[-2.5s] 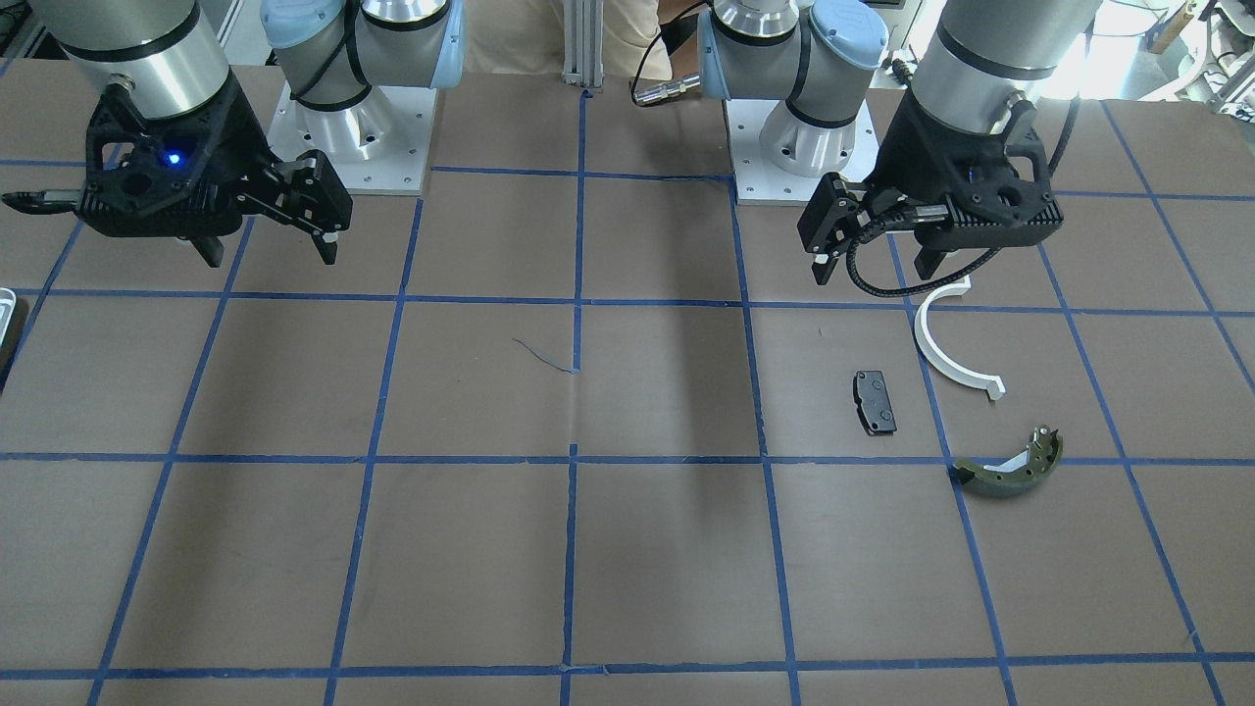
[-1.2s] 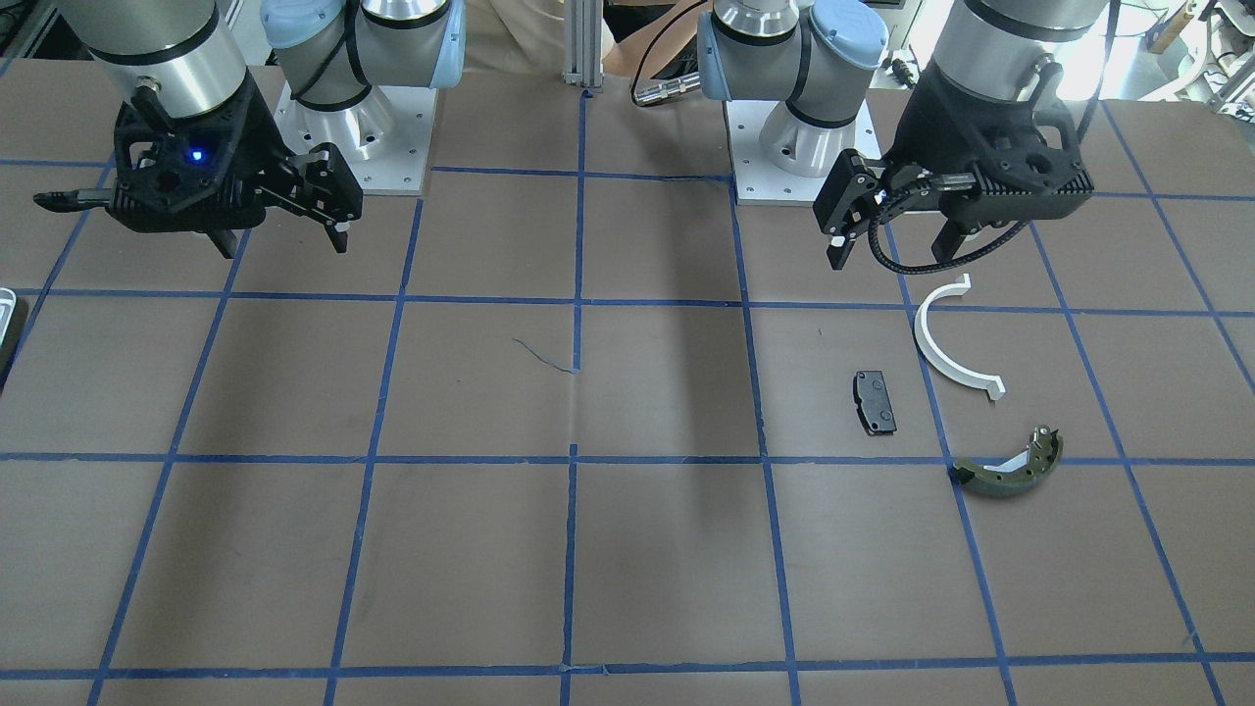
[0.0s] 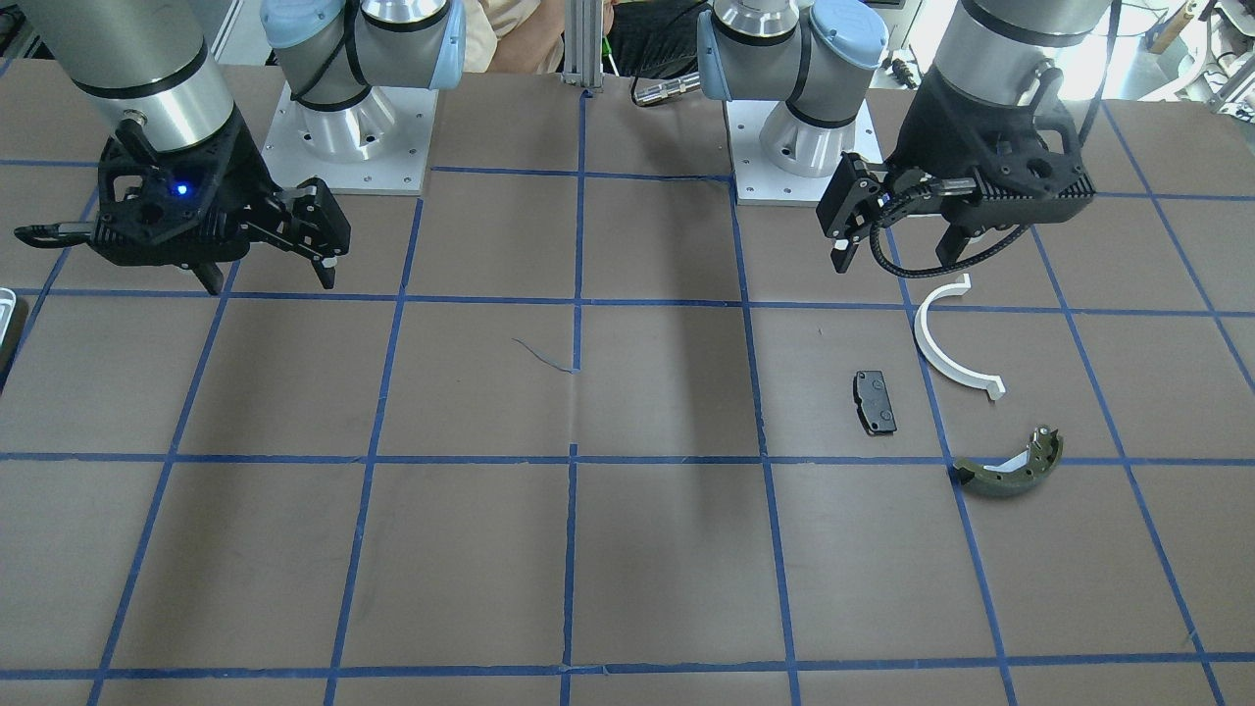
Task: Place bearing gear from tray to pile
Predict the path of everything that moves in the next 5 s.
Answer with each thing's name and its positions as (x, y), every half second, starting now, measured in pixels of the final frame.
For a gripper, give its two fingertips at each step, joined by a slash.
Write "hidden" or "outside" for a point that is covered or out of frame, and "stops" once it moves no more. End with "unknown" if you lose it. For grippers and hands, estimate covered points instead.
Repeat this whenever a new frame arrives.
robot's right gripper: (325, 282)/(223, 288) (276, 263)/(171, 279) (104, 245)/outside outside outside outside outside outside outside outside outside

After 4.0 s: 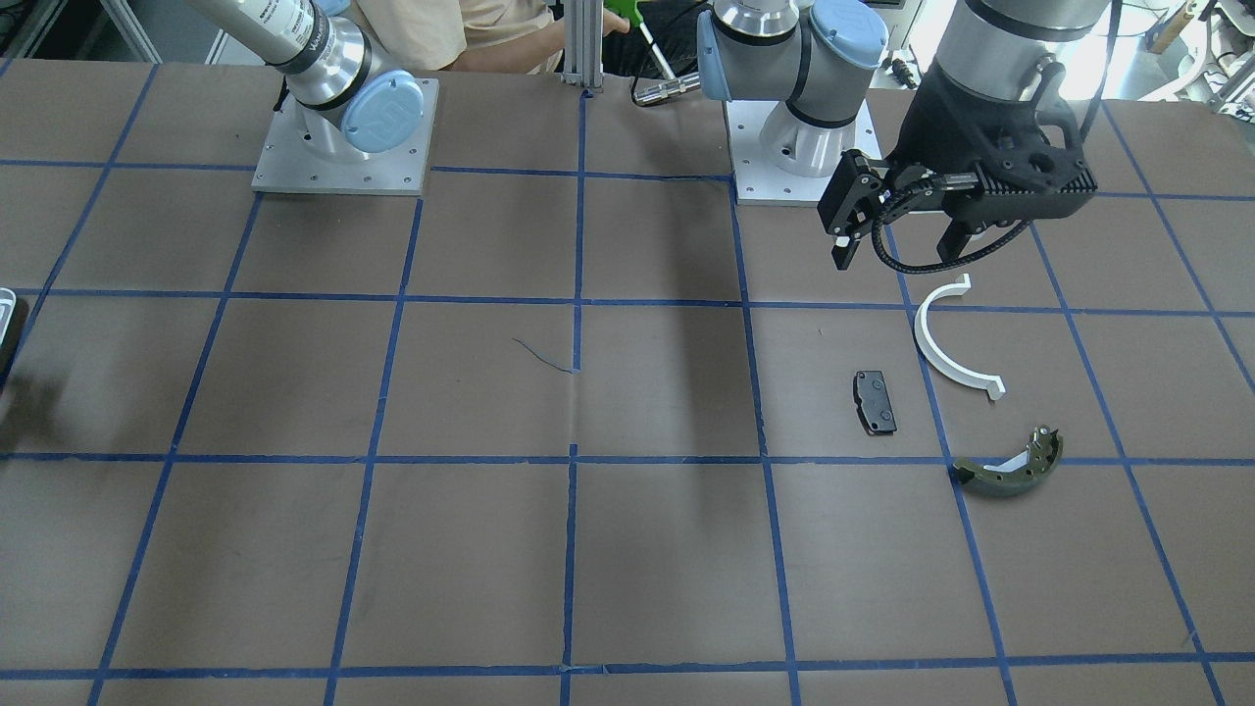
small black bearing gear: hidden hidden hidden hidden hidden hidden (278, 324) (384, 326) (513, 335) (582, 359) (651, 382)
robot's left gripper: (937, 259)/(841, 263) (938, 260)/(842, 264) (952, 262)/(857, 267) (953, 262)/(858, 268) (945, 262)/(851, 268) (940, 256)/(847, 263) (918, 242)/(826, 245) (914, 240)/(822, 242) (911, 242)/(819, 244) (912, 255)/(821, 257) (905, 269)/(814, 262)
robot's right gripper: outside outside outside outside outside (64, 357)/(42, 370) (236, 322)/(213, 331) (413, 311)/(393, 316) (538, 329)/(519, 333) (642, 360)/(624, 364) (665, 366)/(630, 372)

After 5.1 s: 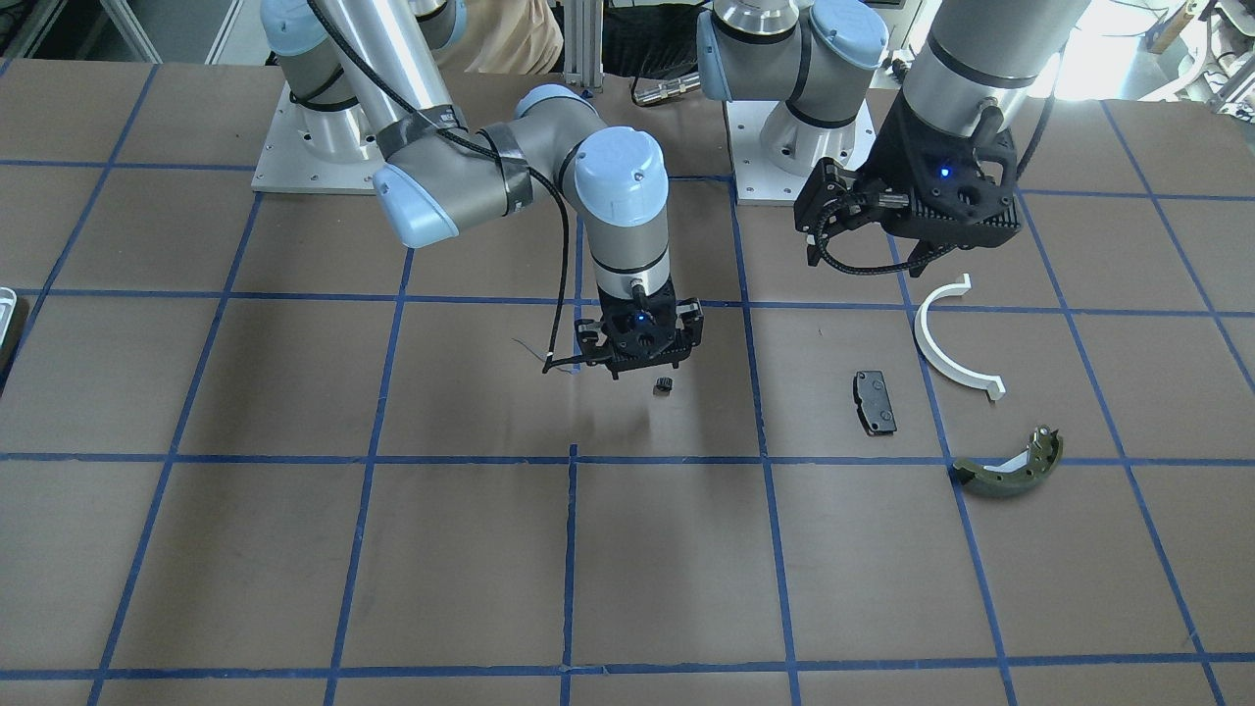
robot's left gripper: (905, 270)/(813, 261) (853, 294)/(767, 271) (756, 350)/(686, 320) (729, 382)/(669, 346) (712, 400)/(656, 364) (700, 397)/(648, 362) (695, 397)/(659, 374) (688, 396)/(673, 387) (749, 401)/(735, 390) (882, 378)/(864, 370) (912, 372)/(894, 370)
robot's right gripper: (666, 363)/(619, 371) (586, 333)/(511, 353) (345, 284)/(262, 311) (73, 270)/outside outside outside outside outside outside outside outside

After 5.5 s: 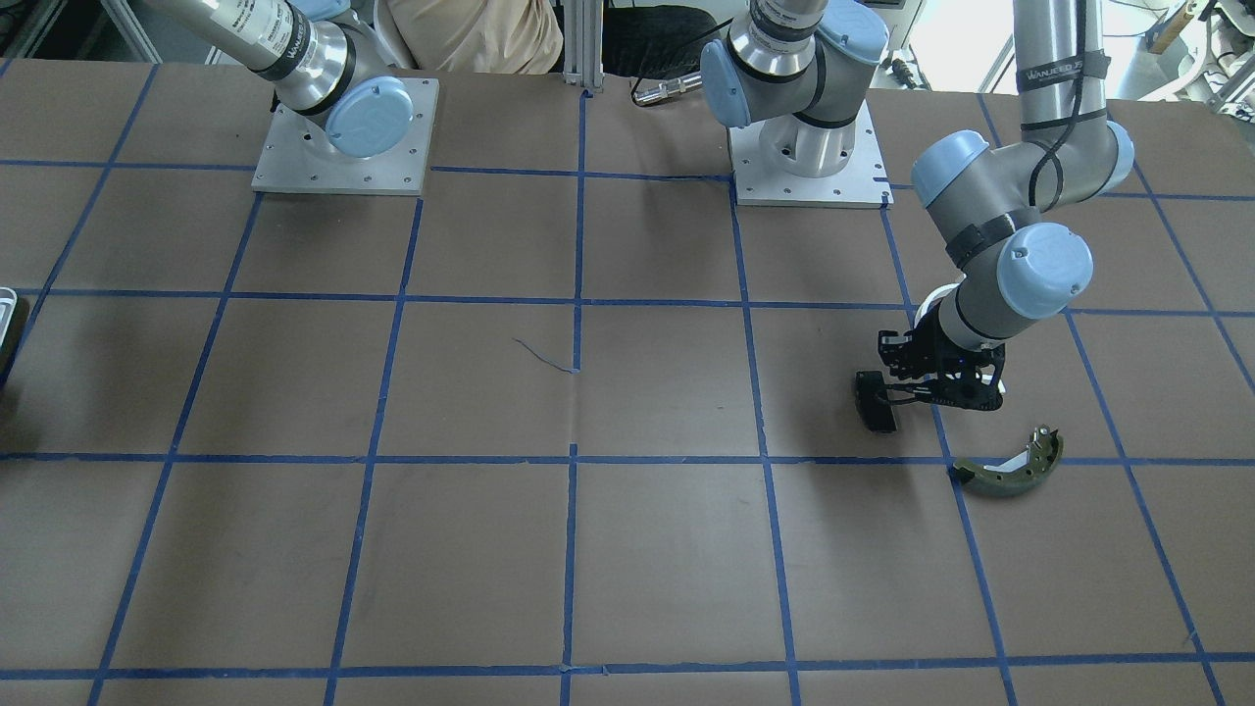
robot's left gripper: (910, 372)/(893, 370) (905, 365)/(889, 363) (904, 360)/(886, 357) (934, 363)/(872, 353) (940, 359)/(874, 348) (941, 337)/(866, 330) (910, 266)/(821, 259) (861, 236)/(770, 228) (856, 236)/(765, 226) (822, 250)/(734, 238) (709, 324)/(629, 310)
robot's right gripper: outside outside outside outside (95, 413)/(73, 416) (266, 410)/(245, 410) (473, 414)/(454, 412) (572, 401)/(555, 398) (599, 390)/(565, 386) (537, 405)/(464, 400) (417, 350)/(336, 347)

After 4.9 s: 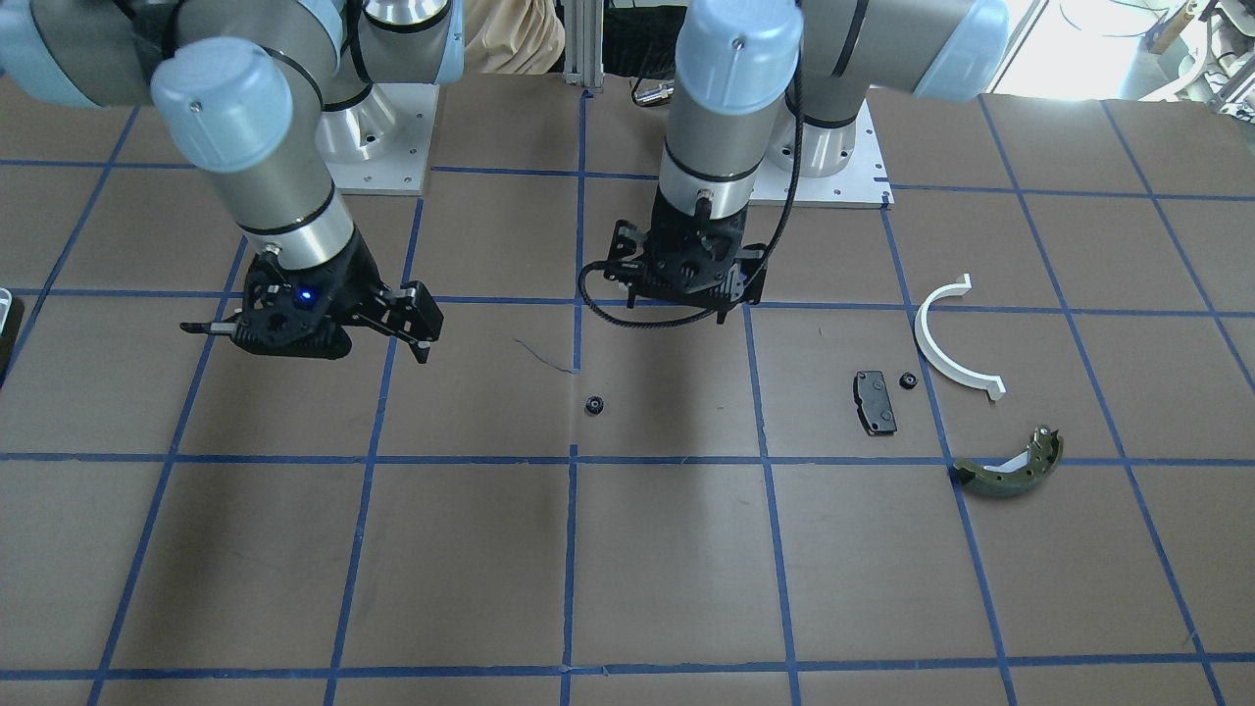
robot's left gripper: (719, 313)/(638, 298) (650, 368)/(579, 354) (626, 389)/(561, 375) (619, 401)/(555, 387) (608, 402)/(566, 392) (595, 400)/(579, 397) (601, 390)/(584, 386) (664, 352)/(646, 348) (828, 394)/(810, 393) (922, 407)/(905, 409) (927, 412)/(910, 413)
robot's right gripper: (425, 359)/(344, 355) (362, 252)/(265, 255) (348, 202)/(244, 206) (337, 213)/(231, 218) (332, 218)/(225, 224) (330, 221)/(225, 222) stops

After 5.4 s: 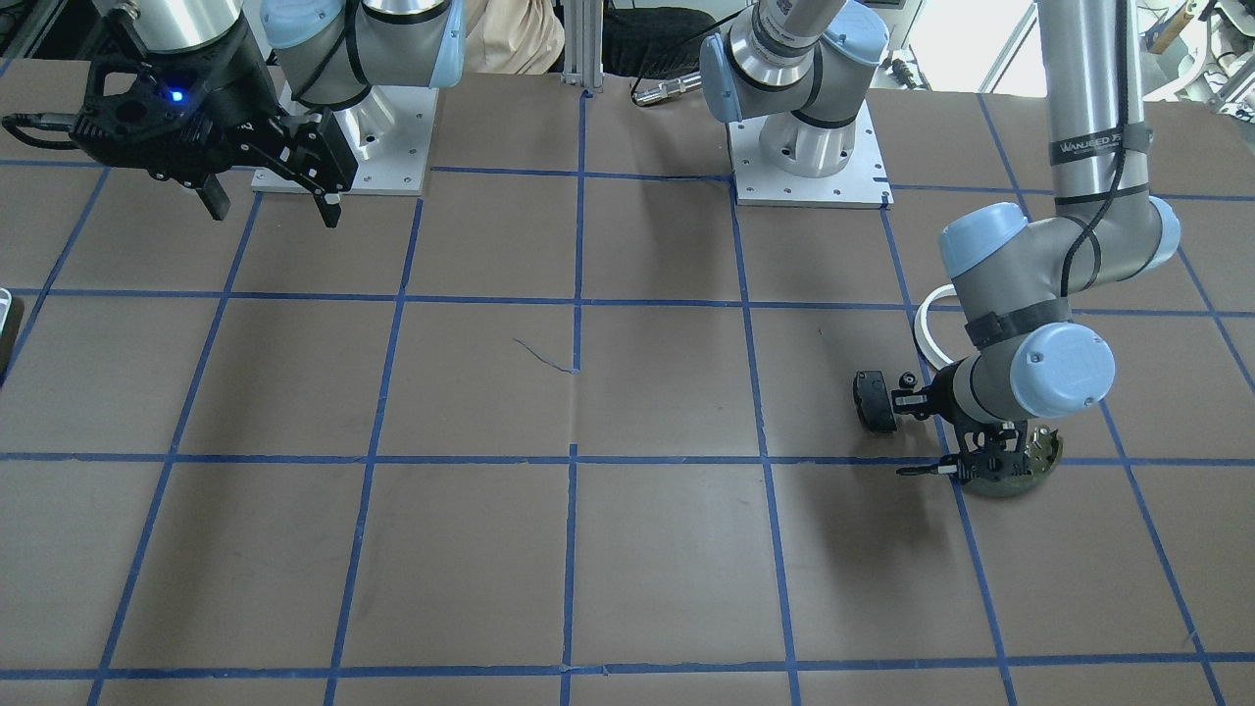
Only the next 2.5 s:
robot's left gripper: (927, 405)/(910, 406) (930, 403)/(911, 404) (971, 407)/(901, 409) (937, 380)/(850, 375) (881, 303)/(783, 295) (860, 261)/(763, 250)

